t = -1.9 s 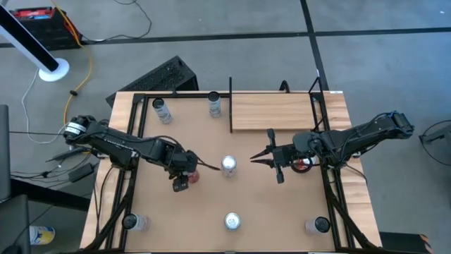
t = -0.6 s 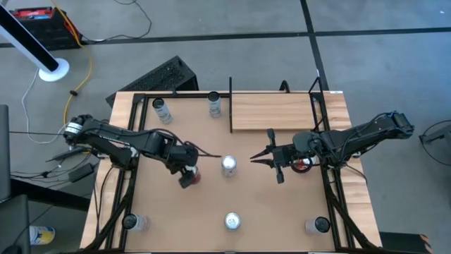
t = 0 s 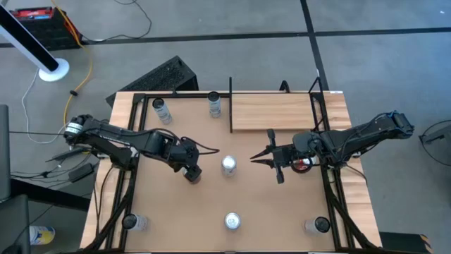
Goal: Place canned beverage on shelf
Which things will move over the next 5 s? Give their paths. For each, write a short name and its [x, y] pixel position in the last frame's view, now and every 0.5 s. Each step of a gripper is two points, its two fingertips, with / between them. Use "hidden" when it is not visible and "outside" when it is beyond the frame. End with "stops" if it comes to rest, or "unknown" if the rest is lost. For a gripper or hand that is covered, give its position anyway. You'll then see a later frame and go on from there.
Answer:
robot's left gripper: [186, 161]/[196, 171] [187, 161]/[198, 171] [188, 166]/[198, 175] [189, 168]/[197, 178] [196, 167]/[194, 182] [196, 173]/[191, 187] [194, 172]/[191, 186] [194, 170]/[191, 187] [192, 168]/[192, 185] [183, 165]/[196, 174] [186, 171]/[199, 180]

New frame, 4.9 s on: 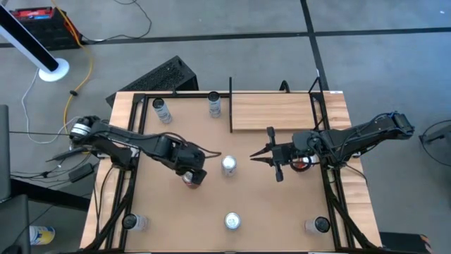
robot's left gripper: [186, 170]/[199, 179] [187, 171]/[200, 181] [188, 172]/[195, 183] [196, 171]/[189, 184] [197, 177]/[187, 188] [196, 174]/[186, 188] [186, 169]/[178, 184] [165, 161]/[167, 179] [180, 161]/[196, 168] [182, 166]/[197, 174] [181, 172]/[196, 180]

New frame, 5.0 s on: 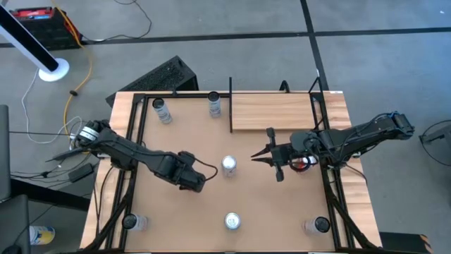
red soda can: hidden [190, 181] [193, 177] [197, 173] stops
robot's left gripper: [181, 172]/[196, 180] [183, 173]/[198, 180] [187, 175]/[198, 183] [196, 162]/[197, 176] [198, 163]/[195, 179] [188, 161]/[186, 178] [190, 144]/[190, 162] [188, 131]/[191, 148] [185, 134]/[188, 152] stops
robot's right gripper: [252, 159]/[251, 157] [252, 160]/[251, 157] [252, 160]/[251, 157] [251, 158]/[251, 156] [251, 158]/[251, 156] [251, 158]/[251, 156] [237, 161]/[237, 158] [206, 178]/[201, 165] [196, 181]/[190, 166] [197, 177]/[192, 163] [198, 175]/[194, 161]

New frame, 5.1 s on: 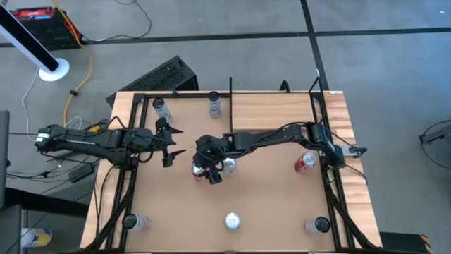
red soda can: [199, 171] [211, 158] [222, 144] [234, 125] [245, 102] [242, 93] stops
robot's right gripper: [198, 174]/[194, 162] [198, 172]/[194, 159] [215, 153]/[211, 139] [242, 120]/[241, 107] [243, 100]/[243, 90] [240, 91]/[240, 82] [240, 92]/[240, 81] [243, 87]/[244, 75] [269, 129]/[271, 118] [301, 163]/[308, 152] [308, 160]/[316, 150]

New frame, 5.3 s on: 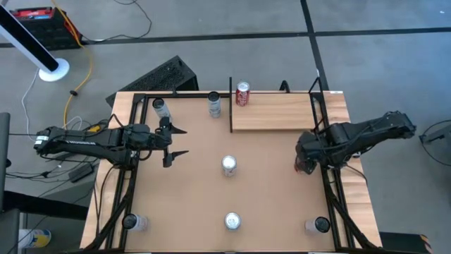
red soda can: [304, 163] [304, 163] [304, 163] [301, 162] [285, 149] [258, 120] [252, 112] [253, 113] [251, 112] stops
robot's right gripper: [307, 162]/[315, 151] [306, 164]/[316, 150] [308, 168]/[317, 154] [306, 168]/[313, 156] [293, 155]/[301, 144] [258, 118]/[264, 107] [254, 115]/[261, 105] [253, 115]/[260, 104] [249, 114]/[257, 103] stops

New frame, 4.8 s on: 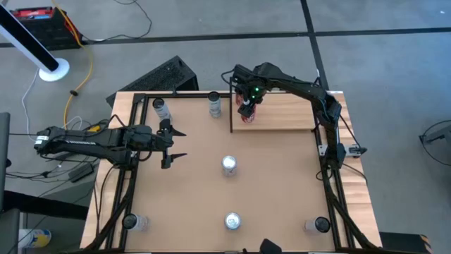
robot's left gripper: [186, 136]/[187, 153] [187, 136]/[187, 153] [187, 137]/[187, 155] [187, 137]/[187, 155] [187, 137]/[187, 155] [187, 137]/[187, 155] [187, 137]/[187, 154] [187, 137]/[187, 154] [187, 137]/[187, 154] [187, 136]/[187, 154] [199, 134]/[200, 150]
robot's right gripper: [247, 113]/[255, 102] [246, 113]/[254, 101] [243, 111]/[251, 100] [243, 111]/[249, 99] [241, 112]/[250, 100] [245, 113]/[252, 100] [256, 120]/[261, 110] [256, 111]/[256, 111] [249, 111]/[250, 111] [252, 106]/[252, 106] [245, 105]/[245, 104]

